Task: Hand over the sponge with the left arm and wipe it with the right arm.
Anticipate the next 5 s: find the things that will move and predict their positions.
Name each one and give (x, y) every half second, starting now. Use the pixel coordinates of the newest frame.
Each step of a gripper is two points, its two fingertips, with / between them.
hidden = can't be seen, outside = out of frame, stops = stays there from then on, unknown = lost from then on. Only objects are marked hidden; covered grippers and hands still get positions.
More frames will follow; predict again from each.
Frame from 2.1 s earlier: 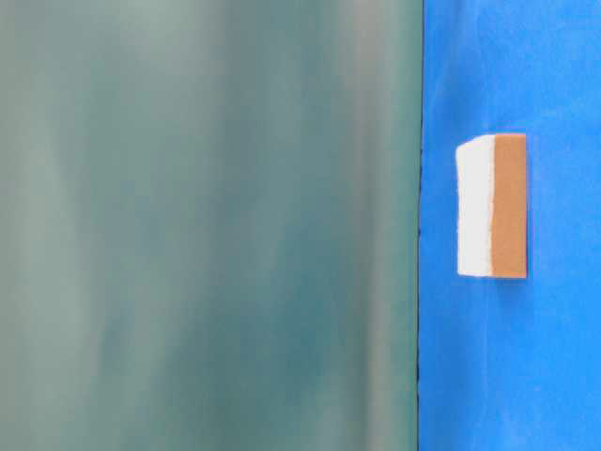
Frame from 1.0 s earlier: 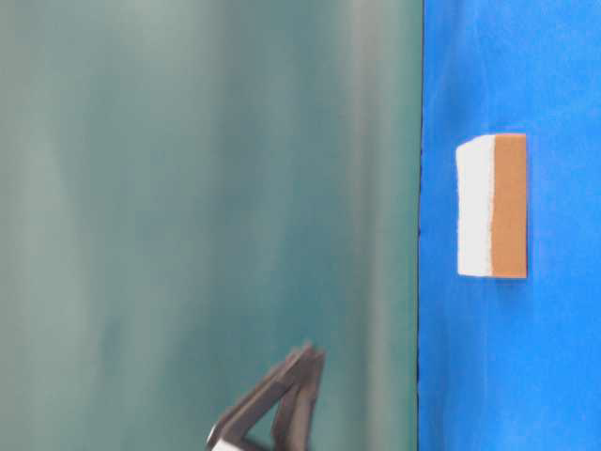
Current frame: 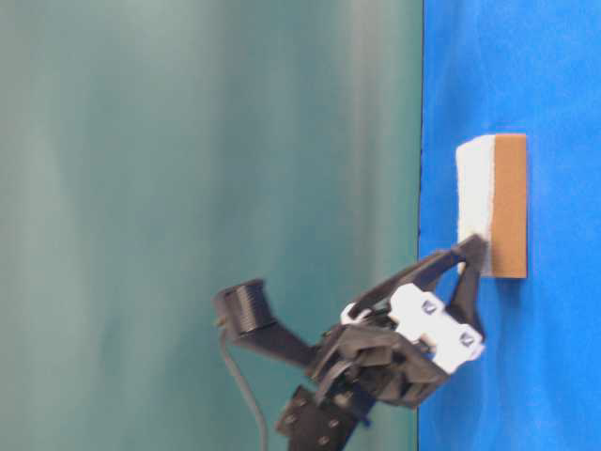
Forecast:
white and orange sponge: (492, 206) (489, 209) (440, 215) (377, 234) (380, 259) (381, 259) (380, 259) (381, 258) (394, 261) (398, 262) (386, 258)
left gripper: (484, 239)/(444, 253) (517, 232)/(491, 239) (464, 244)/(451, 245) (399, 273)/(391, 270) (406, 307)/(398, 300) (408, 308)/(400, 302) (407, 308)/(399, 301) (404, 307)/(397, 300) (407, 309)/(398, 303) (405, 310)/(394, 304) (397, 318)/(367, 311)
right gripper: outside outside outside outside outside outside (208, 118)/(232, 126) (307, 214)/(320, 200) (375, 236)/(381, 219) (412, 245)/(418, 229) (406, 234)/(407, 222)

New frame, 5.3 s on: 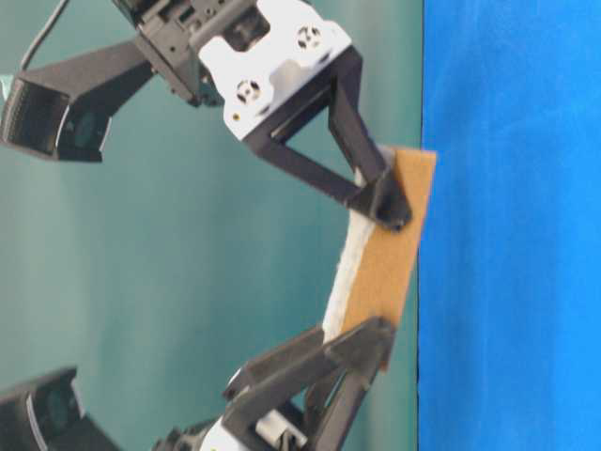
white and orange sponge: (379, 256) (383, 215) (486, 224) (591, 233) (557, 226) (584, 232) (575, 223) (546, 208) (560, 207) (564, 207) (553, 204)
left gripper: (393, 322)/(351, 315) (286, 424)/(272, 415) (279, 432)/(264, 424) (279, 433)/(264, 424) (282, 434)/(267, 425) (283, 435)/(268, 426) (284, 436)/(269, 427) stops
right gripper: (402, 227)/(401, 218) (405, 183)/(402, 177) (508, 194)/(496, 189) (596, 194)/(593, 189) (578, 203)/(564, 197) (592, 196)/(587, 191) (587, 189)/(579, 185) (571, 184)/(555, 181) (591, 182)/(575, 179) (596, 180)/(580, 177) (583, 179)/(566, 176)

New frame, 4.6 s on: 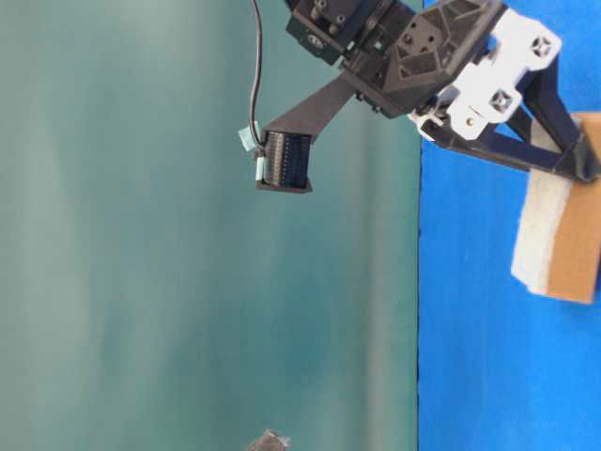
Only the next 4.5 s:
right gripper: (595, 179)/(578, 177) (579, 179)/(563, 176) (539, 184)/(516, 179) (498, 190)/(468, 182) (402, 180)/(385, 171) (260, 82)/(268, 93) outside outside outside outside

